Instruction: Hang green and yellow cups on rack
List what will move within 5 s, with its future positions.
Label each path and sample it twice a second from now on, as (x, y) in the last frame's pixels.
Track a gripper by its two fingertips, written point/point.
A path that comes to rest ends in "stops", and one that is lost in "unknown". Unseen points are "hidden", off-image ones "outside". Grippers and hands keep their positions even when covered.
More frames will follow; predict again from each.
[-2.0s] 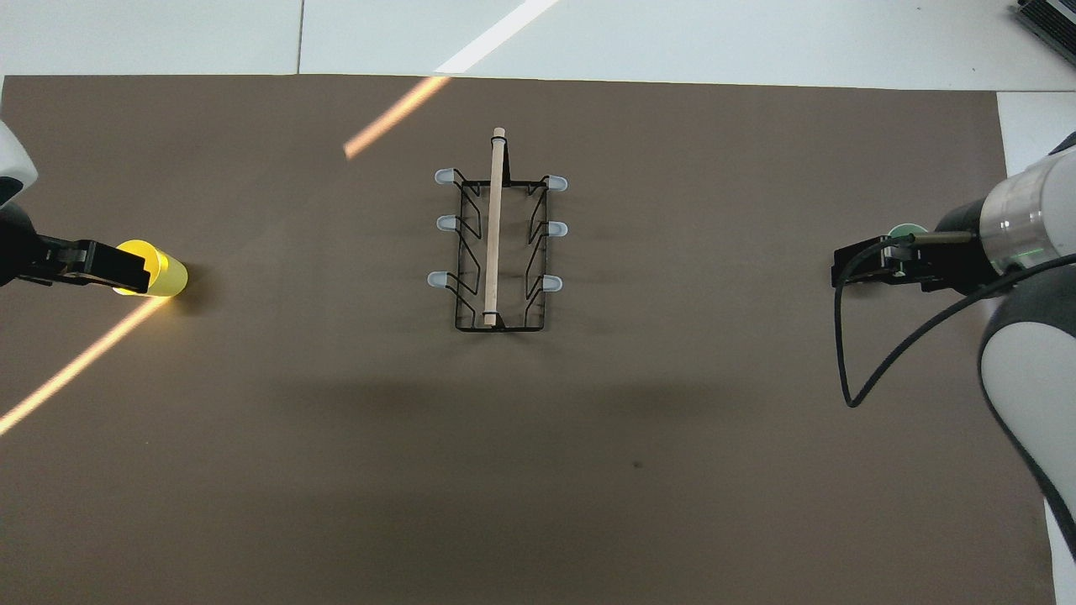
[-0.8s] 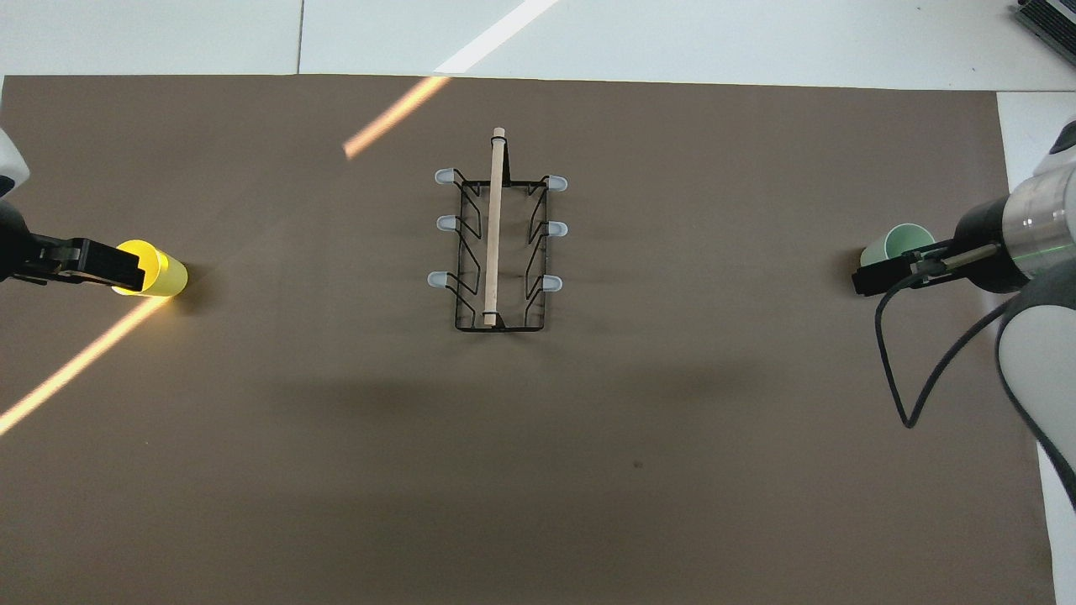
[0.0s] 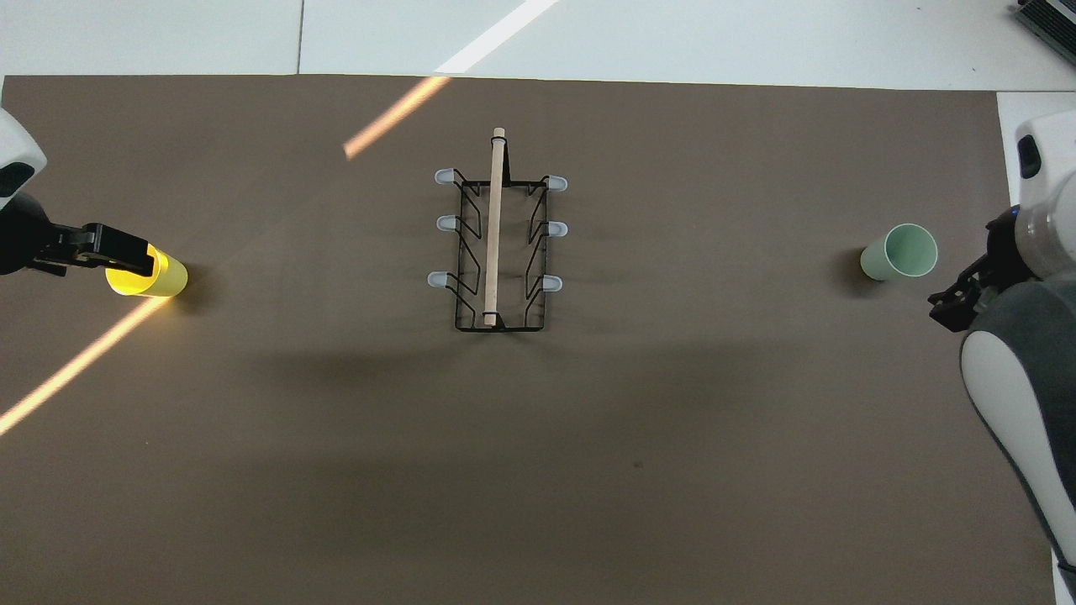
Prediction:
yellow cup: (146, 269) (146, 269) (146, 269) (146, 269) (146, 269) (146, 269) (146, 269) (146, 269) (155, 260) (175, 232) (205, 205)
robot's left gripper: (143, 268)/(59, 268) (135, 212)/(63, 228) (119, 175)/(60, 211) (134, 184)/(90, 228) (101, 184)/(88, 243) (93, 204)/(93, 265) (114, 238)/(124, 295) (133, 245)/(148, 299) (155, 235)/(168, 289) (184, 223)/(193, 264) (200, 177)/(198, 225)
robot's right gripper: (999, 233)/(943, 300) (1006, 226)/(966, 302) (994, 223)/(995, 305) (889, 225)/(906, 294) (842, 242)/(855, 304) (825, 250)/(841, 306) (854, 241)/(879, 293) (877, 236)/(908, 286) (885, 234)/(916, 282) (890, 237)/(919, 277) (889, 237)/(913, 270)

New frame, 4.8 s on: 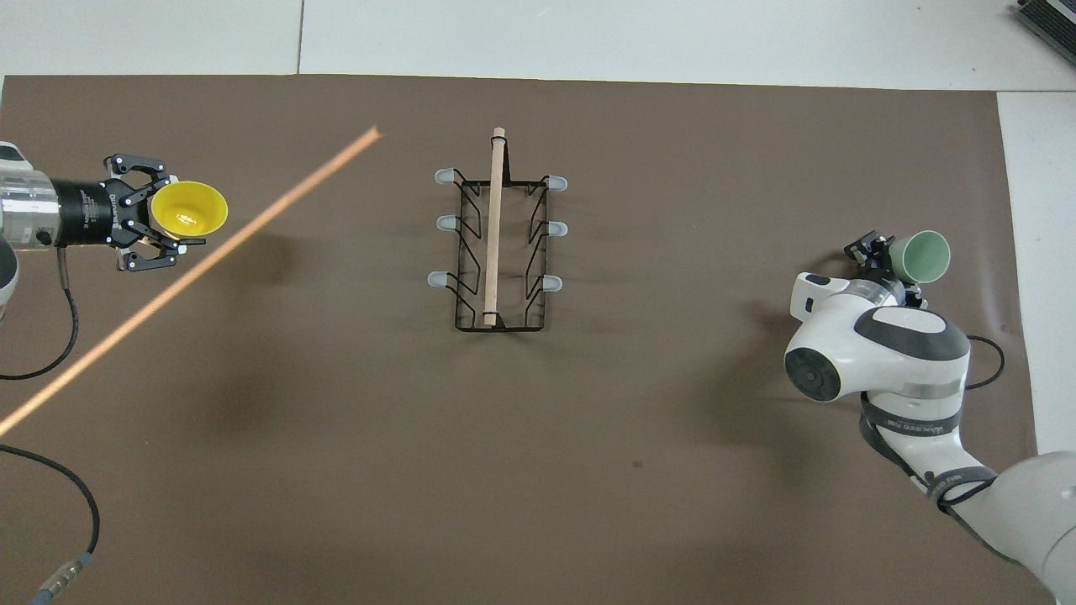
yellow cup: (187, 208) (236, 199) (298, 195) (332, 191) (363, 217) (403, 247) (427, 263) (447, 281) stops
pale green cup: (915, 259) (914, 257) (900, 260) hidden (762, 261) (727, 252) (737, 208) (738, 198) (695, 216) (641, 239) (581, 262)
robot's left gripper: (193, 192)/(198, 238) (210, 156)/(195, 204) (295, 163)/(264, 206) (346, 169)/(309, 206) (396, 205)/(356, 237) (424, 229)/(383, 257) (442, 237)/(398, 266) (460, 243)/(402, 282) (434, 228)/(374, 266) (363, 204)/(294, 232) (260, 188)/(183, 203)
robot's right gripper: (890, 239)/(914, 272) (889, 235)/(910, 270) (879, 236)/(889, 277) (816, 249)/(812, 294) (761, 239)/(745, 286) (719, 232)/(700, 284) (720, 179)/(699, 237) (719, 163)/(695, 224) (704, 170)/(676, 227) (603, 215)/(573, 264) (570, 231)/(538, 274)

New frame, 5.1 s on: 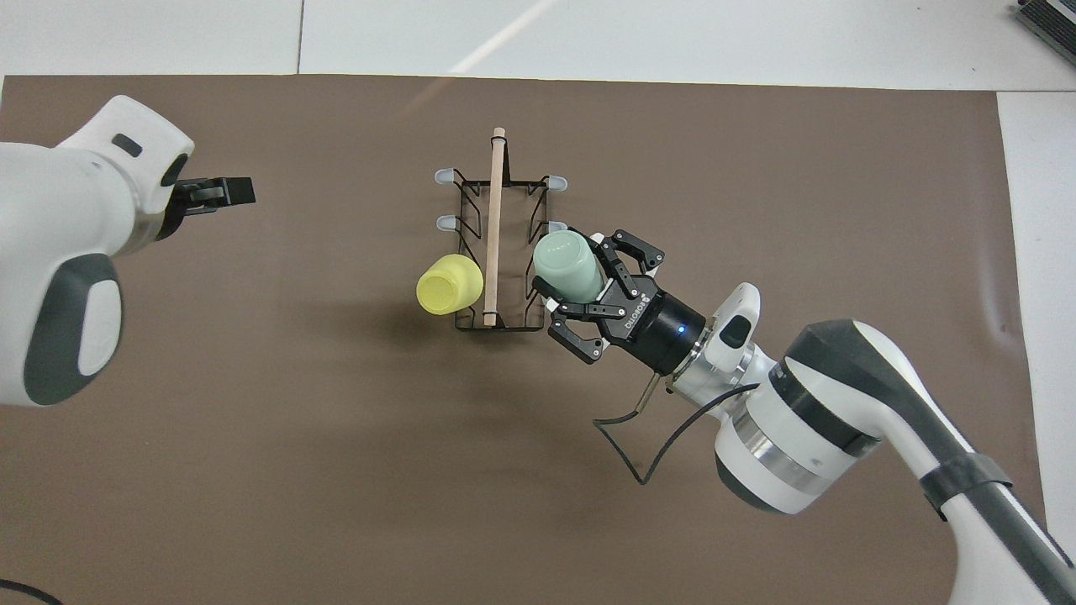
pale green cup: (568, 267) (563, 271) (546, 281) (543, 282) (542, 266) (550, 258) (546, 263) (535, 279) (536, 288) (539, 288) (544, 291)
robot's left gripper: (231, 194)/(152, 204) (102, 214)/(16, 207) (83, 217)/outside (122, 271)/(37, 252) stops
robot's right gripper: (562, 235)/(531, 278) (553, 243)/(523, 283) (542, 248)/(515, 289) (540, 250)/(512, 291) (534, 235)/(504, 276) (552, 221)/(522, 262) (541, 232)/(510, 271) (532, 252)/(504, 290) (533, 258)/(507, 296) (537, 256)/(507, 299) (544, 235)/(501, 289)

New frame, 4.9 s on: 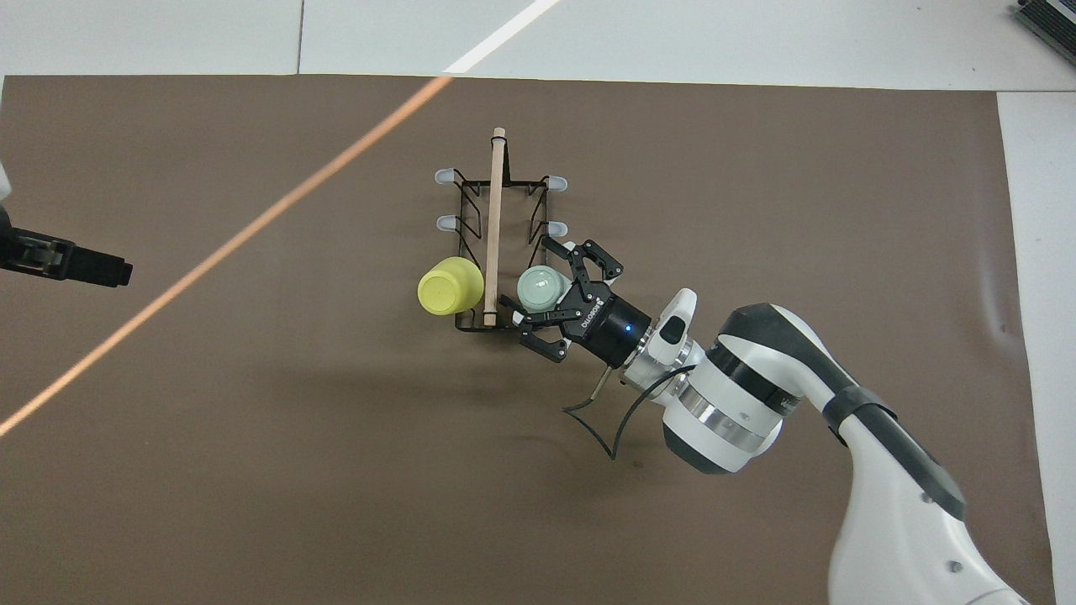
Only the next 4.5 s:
robot's right gripper: (542, 242)/(502, 295) (546, 224)/(500, 288) (628, 162)/(592, 243) (698, 186)/(681, 275) (804, 261)/(805, 344) (820, 293)/(782, 359) (852, 314)/(792, 356) (901, 312)/(837, 350) (930, 316)/(852, 334) (919, 321)/(839, 332)

